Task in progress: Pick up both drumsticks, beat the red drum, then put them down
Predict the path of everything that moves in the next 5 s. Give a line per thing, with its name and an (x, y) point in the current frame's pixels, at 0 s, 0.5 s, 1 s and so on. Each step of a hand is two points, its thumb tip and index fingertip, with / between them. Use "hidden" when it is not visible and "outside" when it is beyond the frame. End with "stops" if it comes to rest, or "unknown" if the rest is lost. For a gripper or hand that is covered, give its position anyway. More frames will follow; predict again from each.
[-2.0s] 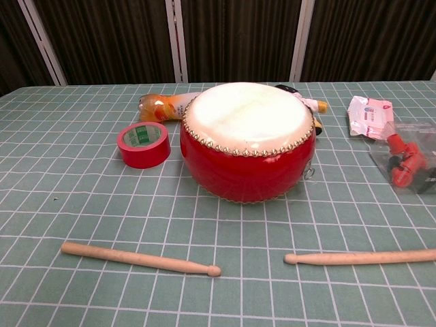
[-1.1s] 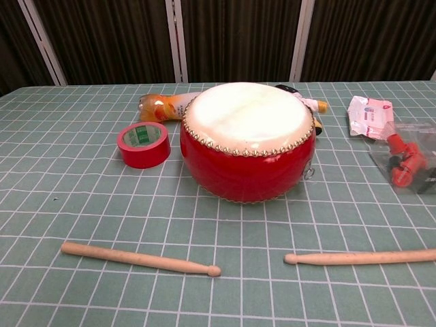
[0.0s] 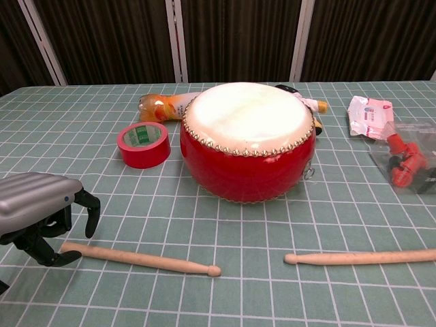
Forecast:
wooden drumstick: (141, 260) (141, 260) (143, 261) (124, 209) (40, 119) (24, 104) (23, 106) (23, 111) stops
wooden drumstick: (366, 258) (366, 258) (366, 258) (366, 258) (366, 258) (366, 258) (366, 258) (366, 258) (366, 258) (366, 259) (403, 183)
left robot hand: (80, 254)/(89, 236) (82, 258)/(91, 243) (95, 259)/(99, 248) (73, 214)/(75, 201) outside outside outside outside outside outside outside
right robot hand: outside outside outside outside outside outside (435, 255)/(432, 234) (431, 259)/(424, 243) (425, 265)/(417, 248) (422, 265)/(418, 251) outside

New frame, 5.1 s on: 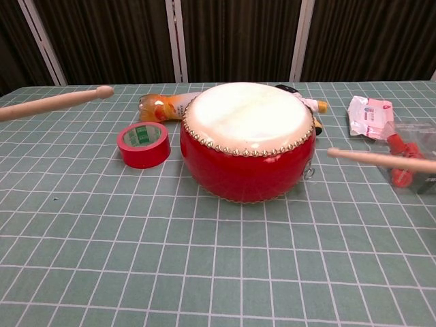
wooden drumstick: (23, 110) (31, 80) (32, 67) (29, 55) (26, 57) (37, 41) (100, 13) (175, 12) (183, 67) (170, 73) (121, 37)
wooden drumstick: (413, 164) (433, 76) (380, 76) (360, 16) (350, 69) (383, 62) (410, 36) (424, 32) (430, 34) (431, 40) (421, 38)
left robot hand: outside outside outside outside outside outside (79, 25)/(72, 10) (122, 29)/(118, 14) (136, 78)/(138, 65) (125, 83)/(128, 68) (124, 57)/(127, 40)
right robot hand: outside outside (422, 90)/(425, 74) (397, 34)/(402, 16) (394, 80)/(396, 63) outside outside outside outside outside outside

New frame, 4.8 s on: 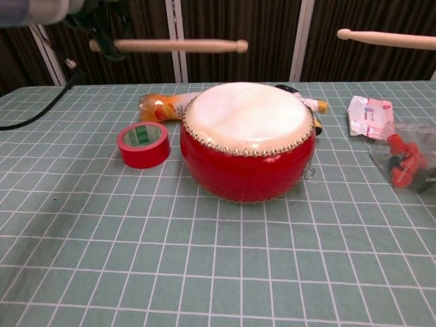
wooden drumstick: (169, 46) (49, 23) (14, 1) (17, 3) (24, 7) (109, 8) (187, 21) (165, 88) (137, 94) (110, 105) (109, 138)
wooden drumstick: (429, 43) (409, 31) hidden (343, 124) (378, 68) (430, 18) (433, 11) (433, 15) (433, 37) (433, 125) (426, 202)
left robot hand: (124, 57)/(127, 40) outside outside outside outside (58, 42)/(54, 22) (143, 40)/(139, 24) (123, 96)/(126, 82) (97, 109)/(100, 93) (68, 134)/(68, 118) (66, 166)/(65, 151)
right robot hand: outside outside (425, 10)/(429, 0) (384, 136)/(383, 121) (420, 80)/(429, 63) outside outside outside outside outside outside

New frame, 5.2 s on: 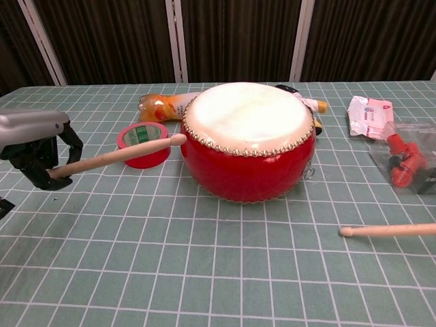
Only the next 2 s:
wooden drumstick: (116, 157) (138, 189) (133, 223) stops
wooden drumstick: (421, 230) (422, 234) (414, 218) (403, 199) (402, 198)
left robot hand: (72, 181)/(71, 166) (89, 202)/(99, 189) (59, 201)/(84, 155) (38, 181)/(65, 125) outside

